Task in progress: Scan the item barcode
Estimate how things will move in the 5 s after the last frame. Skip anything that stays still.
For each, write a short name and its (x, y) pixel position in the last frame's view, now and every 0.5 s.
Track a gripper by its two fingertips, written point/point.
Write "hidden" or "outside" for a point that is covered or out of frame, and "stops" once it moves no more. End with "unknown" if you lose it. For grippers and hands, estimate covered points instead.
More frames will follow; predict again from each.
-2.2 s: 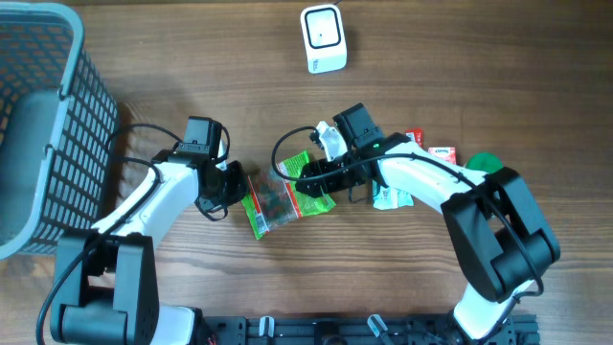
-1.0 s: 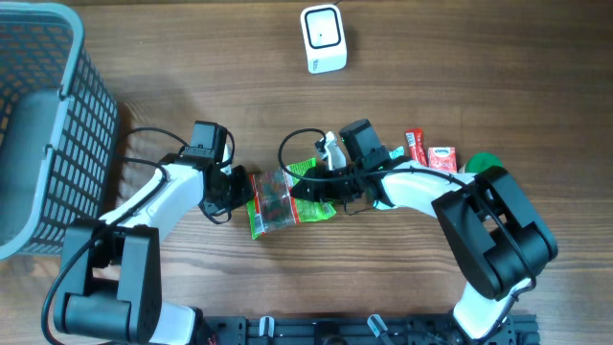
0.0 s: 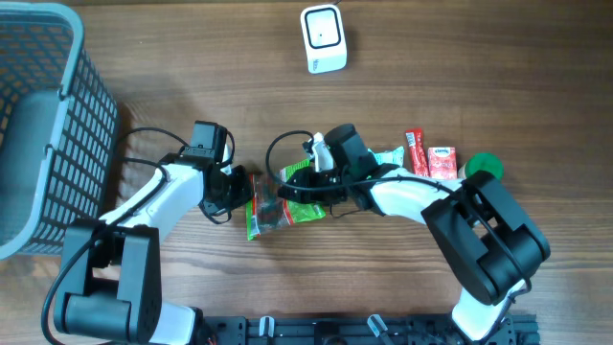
green snack bag: (283, 200) (282, 201) (303, 178) (322, 168) (330, 173) (331, 175) (343, 169) (363, 140) (397, 50) hidden (318, 4)
robot's left gripper: (247, 199)/(247, 199) (247, 199)/(247, 199) (205, 158)/(205, 158) (167, 170)/(200, 153) (154, 175)/(196, 154) (143, 170)/(188, 151) stops
robot's right gripper: (280, 193)/(290, 195) (280, 202)/(281, 202) (313, 165)/(313, 165) (334, 170)/(335, 170) (338, 178)/(338, 178) (338, 180)/(338, 180) (339, 177)/(339, 176) (363, 149)/(364, 149) (372, 47)/(374, 46) (317, 27)/(318, 26) outside

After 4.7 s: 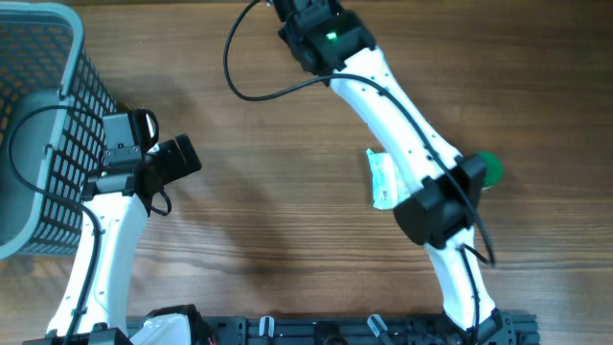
green snack bag: hidden (318, 4) (318, 11) hidden hidden (357, 151) (365, 171) (358, 173) (352, 176) (350, 180) (364, 194)
light teal packet: (389, 178) hidden hidden (389, 178) (389, 178) (389, 178) (389, 178) (391, 178) (394, 177) (397, 176) (406, 177)
robot's right gripper: (313, 10)/(314, 9) outside (313, 2)/(314, 1) (319, 9)/(320, 8) (367, 55)/(368, 54) (354, 143)/(355, 142) (348, 164)/(384, 147) (362, 160)/(391, 146) (357, 152)/(396, 131) (325, 145)/(325, 145) (349, 197)/(349, 196)

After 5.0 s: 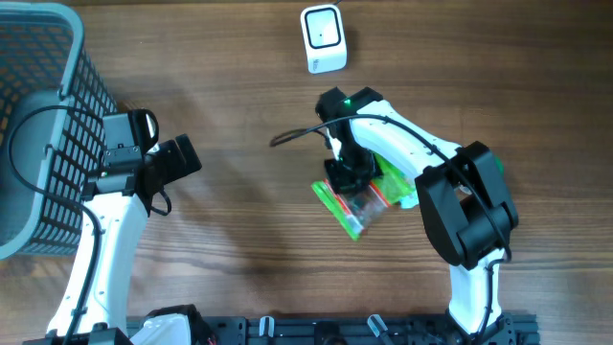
robot's right gripper: (349, 197)/(349, 196) (361, 192)/(364, 191) (323, 164)/(364, 150) (298, 120)/(339, 107) (298, 108)/(340, 94) (324, 62)/(380, 43) (439, 94)/(515, 77) (493, 175)/(563, 173) (474, 183)/(541, 169) (449, 176)/(506, 164) (416, 186)/(466, 174)

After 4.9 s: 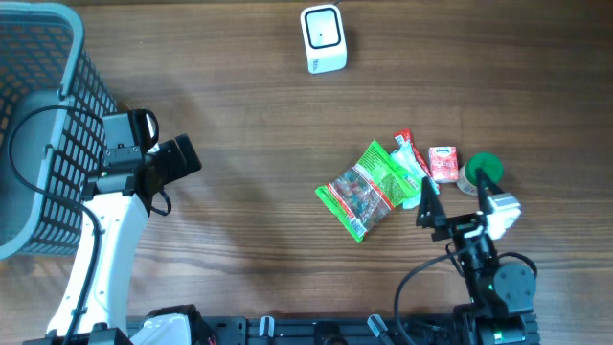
robot's left gripper: (143, 170)/(188, 152) (143, 170)/(188, 152) (143, 170)/(188, 152) (143, 170)/(188, 152) (143, 170)/(188, 152) (128, 159)/(176, 140) (77, 180)/(140, 161) (102, 248)/(161, 229) (88, 218)/(151, 205) (98, 172)/(162, 173) (140, 173)/(189, 169)

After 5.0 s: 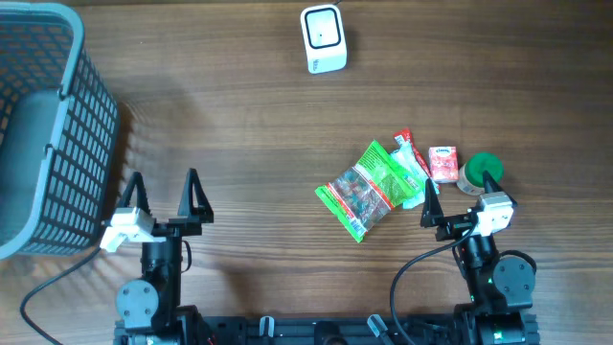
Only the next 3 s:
robot's left gripper: (140, 173)/(189, 169) (151, 187)/(198, 179) stops

